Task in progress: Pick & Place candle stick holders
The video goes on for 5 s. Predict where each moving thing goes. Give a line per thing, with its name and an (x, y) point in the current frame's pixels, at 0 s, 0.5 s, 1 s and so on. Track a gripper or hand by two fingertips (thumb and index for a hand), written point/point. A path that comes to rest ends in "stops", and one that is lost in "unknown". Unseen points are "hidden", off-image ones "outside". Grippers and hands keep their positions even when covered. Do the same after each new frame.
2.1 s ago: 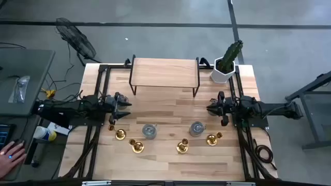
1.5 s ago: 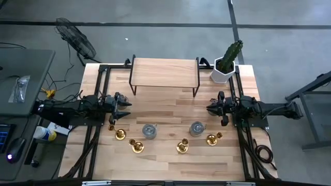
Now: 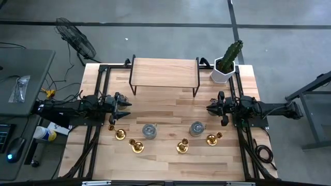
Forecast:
robot's right gripper: (206, 109)/(206, 108) (206, 109)/(206, 108) (206, 109)/(206, 108) (206, 109)/(206, 108) (207, 109)/(206, 108) (207, 107)/(206, 107) (209, 100)/(210, 99) (222, 95)/(223, 95) (221, 102)/(227, 102) (223, 106)/(230, 106) (222, 106)/(227, 106)

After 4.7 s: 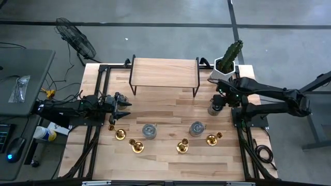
robot's right gripper: (223, 106)/(229, 106) (221, 106)/(227, 106) (220, 106)/(226, 107) (221, 106)/(223, 106) (221, 105)/(221, 105) (220, 105)/(220, 105) (218, 105)/(218, 105) (217, 103)/(217, 103) (215, 100)/(215, 100) (215, 101)/(215, 101) (212, 103)/(218, 103)

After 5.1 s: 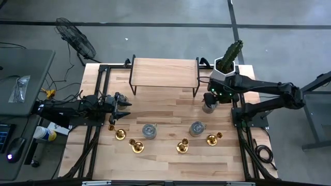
robot's right gripper: (212, 103)/(219, 103) (208, 103)/(221, 103) (205, 102)/(218, 102) (205, 103)/(219, 102) (205, 104)/(218, 103) (203, 105)/(216, 105) (204, 105)/(215, 104) (205, 105)/(216, 105) (204, 107)/(215, 106) (203, 107)/(214, 106) (203, 102)/(214, 100)

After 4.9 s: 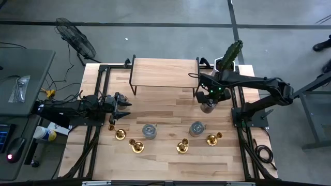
glass jar with dark contents: (208, 105) (205, 96) (196, 81) (186, 66) (189, 62) (191, 61) stops
human hand: outside outside outside (197, 185)/(208, 184) (198, 181)/(207, 172) (197, 176)/(205, 165) (196, 176)/(204, 164) (196, 176)/(204, 164) (198, 177)/(206, 165) (202, 183)/(211, 172) outside
robot's right gripper: (203, 104)/(214, 102) (200, 95)/(211, 92) (189, 79)/(200, 76) (182, 66)/(193, 64) (185, 61)/(196, 60) (186, 60)/(198, 59) (186, 61)/(197, 60) (186, 61)/(198, 60) (186, 61)/(198, 59) (188, 59)/(200, 58) (192, 68)/(204, 64)

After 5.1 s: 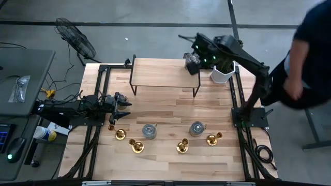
glass jar with brown contents: (197, 129) (197, 129) (197, 129) (197, 129) (197, 129) (197, 129) (197, 129) (197, 129) (197, 129) (197, 124) (193, 106)
robot's right gripper: (192, 73)/(204, 68) (205, 102)/(211, 90) (211, 123)/(210, 109) (202, 129)/(199, 116) (199, 132)/(196, 119) (200, 134)/(196, 121) (198, 135)/(195, 122) (198, 136)/(195, 124) (198, 136)/(196, 124) (199, 130)/(199, 118) (194, 110)/(196, 99)

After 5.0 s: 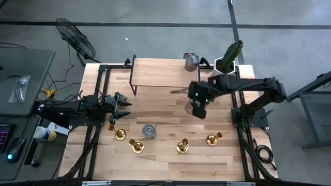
glass jar with brown contents: (193, 106) (189, 81) (189, 73) (190, 74) stops
robot's right gripper: (194, 110)/(196, 99) (187, 83)/(196, 77) (185, 74)/(196, 72) (186, 76)/(197, 73) (187, 76)/(198, 73) (187, 76)/(199, 73) (187, 76)/(199, 72) (188, 75)/(200, 71) (189, 74)/(202, 69) (189, 74)/(201, 69) (189, 77)/(202, 73)

